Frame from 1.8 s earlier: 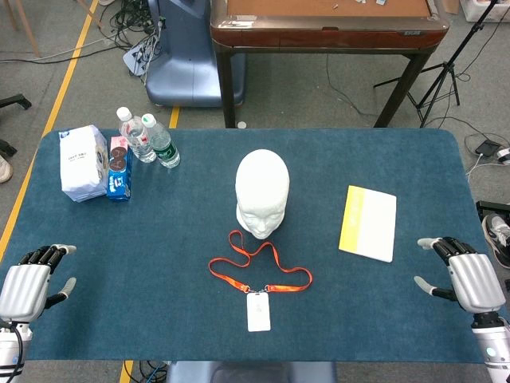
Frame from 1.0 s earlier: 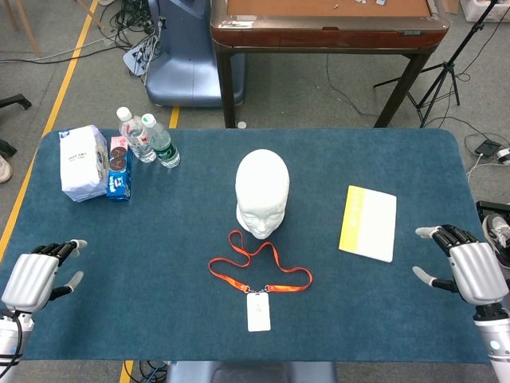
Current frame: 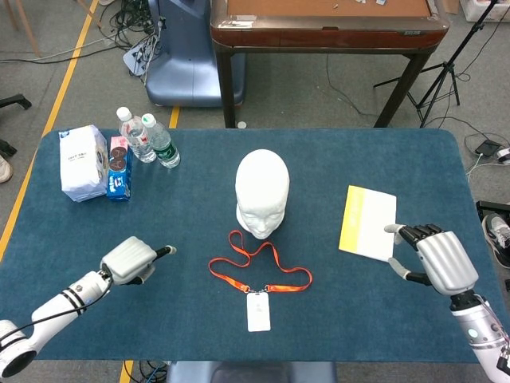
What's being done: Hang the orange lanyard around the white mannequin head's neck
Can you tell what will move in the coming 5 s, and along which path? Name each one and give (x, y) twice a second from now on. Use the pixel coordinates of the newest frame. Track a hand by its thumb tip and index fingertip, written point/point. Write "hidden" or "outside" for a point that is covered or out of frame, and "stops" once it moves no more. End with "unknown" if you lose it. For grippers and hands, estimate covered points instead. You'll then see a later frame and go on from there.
orange lanyard with white badge: (259, 282) (259, 282) (259, 281) (257, 281) (255, 280) (253, 280) (250, 280) (248, 277) (251, 277) stops
left robot hand: (153, 267)/(175, 251) (176, 273)/(197, 259) (193, 277)/(213, 265) (188, 275)/(208, 264) (184, 276)/(204, 265) (181, 276)/(200, 264) (176, 276)/(195, 264) (167, 277)/(186, 264) (159, 278)/(178, 264) (155, 278)/(175, 260) (159, 270)/(178, 239)
right robot hand: (390, 259)/(386, 229) (387, 263)/(382, 233) (379, 267)/(371, 240) (351, 274)/(332, 258) (324, 283)/(301, 271) (309, 285)/(289, 276) (314, 284)/(296, 276) (327, 282)/(310, 275) (339, 284)/(321, 274) (340, 291)/(321, 266) (343, 283)/(327, 239)

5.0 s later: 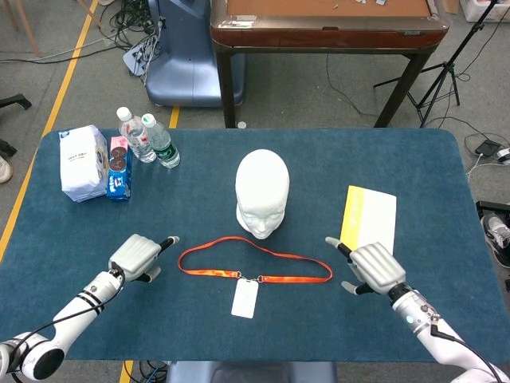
left robot hand: (159, 270)/(178, 239) (172, 264)/(181, 237) (183, 255)/(187, 234) (197, 251)/(193, 234) (202, 251)/(198, 236) (199, 251)/(197, 240) (198, 249)/(195, 242) (195, 249)/(194, 244) (197, 252)/(196, 247) stops
right robot hand: (343, 283)/(327, 239) (356, 274)/(343, 227) (358, 276)/(345, 229) (361, 277)/(348, 232) (366, 280)/(353, 234) (368, 281)/(357, 235) (368, 282)/(356, 235) (365, 283)/(352, 237) (343, 276)/(334, 246) (319, 268)/(317, 251) (304, 263)/(305, 252)

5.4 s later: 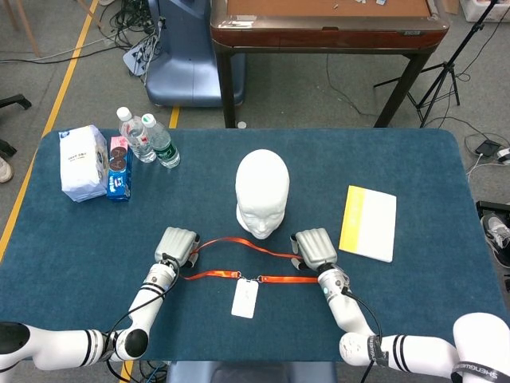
orange lanyard with white badge: (253, 278) (253, 278) (252, 278) (251, 276) (250, 272) (248, 260) (251, 242) (258, 229) (258, 214) (257, 203) (253, 198)
left robot hand: (197, 254)/(195, 250) (196, 254)/(195, 250) (196, 254)/(194, 250) (194, 251)/(192, 247) (192, 244)/(189, 240) (189, 227)/(186, 223) (192, 207)/(189, 203) (202, 192)/(199, 188) (209, 172)/(205, 168) (211, 158)/(208, 155) (206, 150)/(203, 147)
right robot hand: (293, 260)/(296, 252) (287, 259)/(290, 253) (287, 258)/(290, 254) (288, 253)/(292, 249) (294, 242)/(299, 239) (307, 222)/(313, 219) (319, 199)/(325, 196) (327, 183)/(333, 181) (317, 167)/(324, 165) (312, 150)/(319, 148) (306, 142)/(313, 141)

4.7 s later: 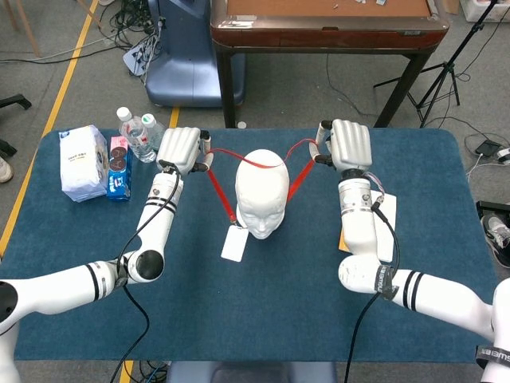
orange lanyard with white badge: (257, 199) (251, 197) (248, 195) (247, 197) (242, 208) (239, 212) stops
left robot hand: (211, 154)/(208, 151) (203, 148)/(200, 145) (199, 145)/(196, 142) (199, 144)/(194, 137) (207, 140)/(191, 119) (192, 143)/(174, 113) (147, 165)/(130, 131) (103, 201)/(88, 164) (87, 242)/(88, 210) (129, 254)/(141, 228) (165, 256)/(183, 236)
right robot hand: (311, 144)/(318, 142) (303, 141)/(310, 140) (300, 139)/(306, 138) (299, 143)/(306, 135) (301, 154)/(309, 114) (310, 167)/(316, 111) (339, 190)/(345, 131) (378, 222)/(387, 164) (405, 256)/(417, 199) (413, 266)/(427, 211) (417, 274)/(430, 220)

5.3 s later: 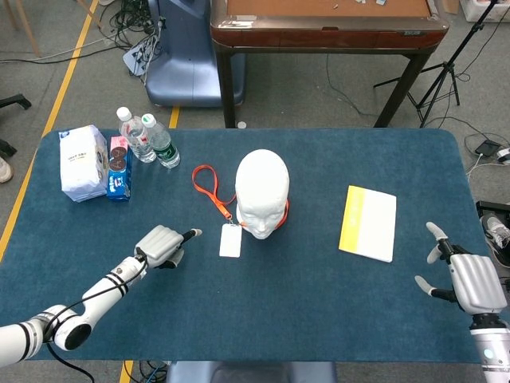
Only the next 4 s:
orange lanyard with white badge: (238, 212) (238, 212) (238, 212) (239, 218) (241, 230) (242, 235) stops
left robot hand: (182, 251)/(201, 232) (199, 248)/(217, 228) (209, 244)/(226, 223) (211, 249)/(227, 228) (214, 269)/(231, 248) (197, 276)/(215, 254) (145, 267)/(161, 239) (93, 264)/(91, 230) (73, 280)/(64, 244)
right robot hand: (417, 278)/(428, 224) (400, 289)/(404, 237) (401, 290)/(406, 238) (403, 290)/(409, 238) (403, 290)/(410, 237) (406, 287)/(415, 234) (410, 282)/(421, 230) (412, 281)/(425, 229) (414, 284)/(427, 229)

